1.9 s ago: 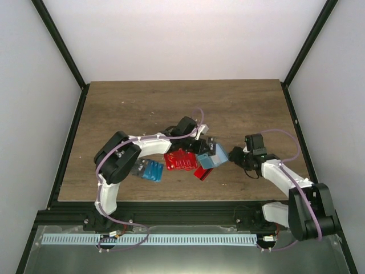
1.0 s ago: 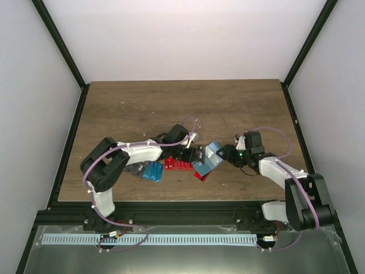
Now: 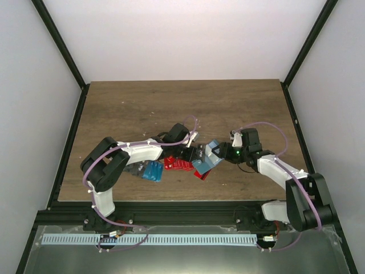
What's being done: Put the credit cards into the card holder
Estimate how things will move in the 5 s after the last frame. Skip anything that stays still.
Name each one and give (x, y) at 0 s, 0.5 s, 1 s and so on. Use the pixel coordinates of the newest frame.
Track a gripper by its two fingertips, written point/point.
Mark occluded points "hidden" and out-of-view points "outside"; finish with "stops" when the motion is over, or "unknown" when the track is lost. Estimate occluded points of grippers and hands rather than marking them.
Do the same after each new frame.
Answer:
black credit card: (200, 153) (200, 151) (198, 146) (195, 135) (200, 138) (200, 147) (199, 152) (199, 156) (198, 159) stops
light blue card holder: (208, 157) (208, 157) (207, 156) (206, 156) (204, 158) (204, 158) (206, 157) (205, 158) (204, 160) (201, 163) (201, 163)
red card with black stripe: (203, 171) (203, 171) (203, 171) (203, 171) (203, 171) (203, 171) (203, 171) (202, 173) (201, 176) (198, 180) (198, 180)
robot's left gripper: (198, 156)/(198, 156) (198, 156)/(198, 156) (196, 150)/(196, 150) (194, 137)/(194, 137) (198, 142)/(198, 142) (199, 152)/(199, 152) (197, 156)/(197, 156) (198, 160)/(198, 160) (196, 161)/(196, 161) stops
robot's right gripper: (212, 150)/(220, 153) (211, 154)/(219, 157) (205, 155)/(212, 157) (197, 158)/(204, 160) (194, 161)/(201, 163) (194, 159)/(201, 160) (201, 147)/(211, 148) (215, 152)/(221, 153) (214, 164)/(219, 166) stops

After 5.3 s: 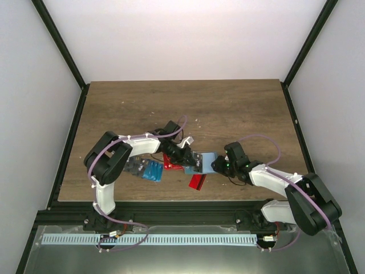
black credit card: (197, 162) (198, 163) (199, 162) (199, 160) (200, 160) (200, 160) (202, 160) (204, 161) (206, 162) stops
robot's left gripper: (195, 165)/(195, 165) (197, 165)/(197, 165) (198, 164)/(198, 164) (199, 162)/(199, 162) (198, 162)/(198, 162) (198, 162)/(198, 162) (199, 163)/(199, 163) (200, 164)/(200, 164) (203, 164)/(203, 164) (204, 164)/(204, 164) (199, 162)/(206, 161)

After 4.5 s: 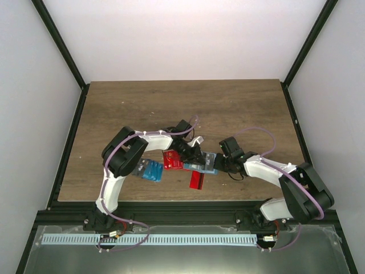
robot's left gripper: (204, 164)/(205, 164) (198, 162)/(206, 161) (198, 157)/(201, 157) (200, 161)/(201, 161) (200, 163)/(200, 163) (200, 163)/(200, 163) (200, 163)/(200, 163) (200, 163)/(200, 163) (201, 163)/(201, 163) (208, 162)/(208, 162) (196, 150)/(198, 151)
robot's right gripper: (217, 164)/(217, 164) (217, 164)/(217, 164) (216, 156)/(216, 156) (213, 153)/(215, 154) (211, 157)/(216, 159) (208, 158)/(214, 160) (208, 158)/(214, 160) (210, 158)/(216, 161) (207, 159)/(213, 161) (207, 159)/(213, 162) (201, 157)/(207, 159)

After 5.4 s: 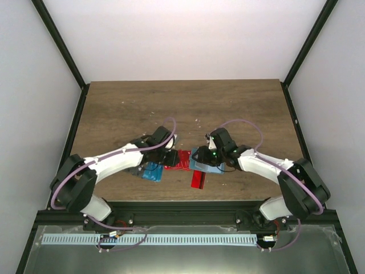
red card with black stripe: (198, 179) (198, 179) hidden hidden hidden (197, 183) hidden (191, 188) (188, 191) stops
robot's left gripper: (174, 160)/(179, 161) (183, 173)/(192, 176) (190, 176)/(204, 182) (192, 176)/(206, 183) (194, 179)/(204, 184) (190, 185)/(199, 190) (178, 193)/(189, 199) (180, 186)/(190, 193) (180, 188)/(188, 194) (183, 191)/(189, 195) (184, 192)/(188, 195)
robot's right gripper: (192, 157)/(199, 159) (205, 166)/(212, 169) (212, 167)/(219, 170) (213, 168)/(220, 171) (215, 171)/(222, 174) (213, 170)/(220, 172) (212, 170)/(219, 173) (210, 171)/(217, 174) (197, 192)/(204, 196) (189, 198)/(195, 202) (187, 198)/(193, 202)

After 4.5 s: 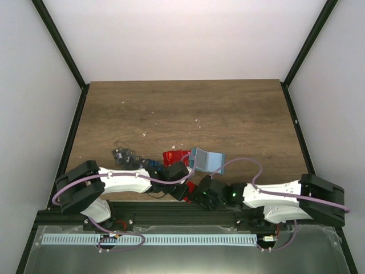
red card with black stripe: (189, 191) (190, 192) (191, 192) (195, 177) (201, 150) (199, 144) (197, 145) (196, 147) (194, 149) (198, 154) (201, 156)
robot's left gripper: (183, 191)/(189, 195) (184, 192)/(188, 195) (186, 195)/(189, 197) (185, 182)/(189, 184) (174, 150)/(180, 151) (184, 147)/(188, 150) (188, 148)/(190, 150) (192, 149)/(192, 149) (190, 151)/(190, 151) (196, 155)/(196, 155) (199, 157)/(199, 157)
robot's right gripper: (188, 197)/(195, 202) (187, 198)/(193, 203) (190, 200)/(192, 202) (193, 190)/(193, 190) (203, 156)/(203, 156) (200, 154)/(200, 154) (199, 156)/(199, 156) (198, 158)/(198, 158) (208, 146)/(216, 148) (224, 153)/(234, 159) (223, 156)/(232, 162)

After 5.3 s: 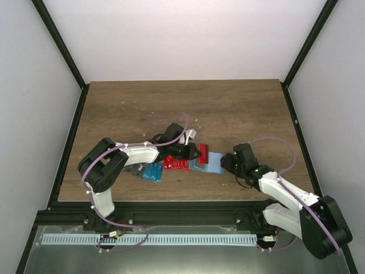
red card with black stripe: (204, 154) (203, 151) (204, 152) (205, 153) (204, 155) (204, 158) (205, 160) (206, 161) (207, 161) stops
robot's left gripper: (202, 155)/(202, 155) (202, 152)/(202, 152) (202, 153)/(202, 153) (204, 154)/(204, 154) (202, 156)/(202, 156) (202, 160)/(202, 160) (202, 162)/(202, 162) (203, 162)/(203, 162) stops

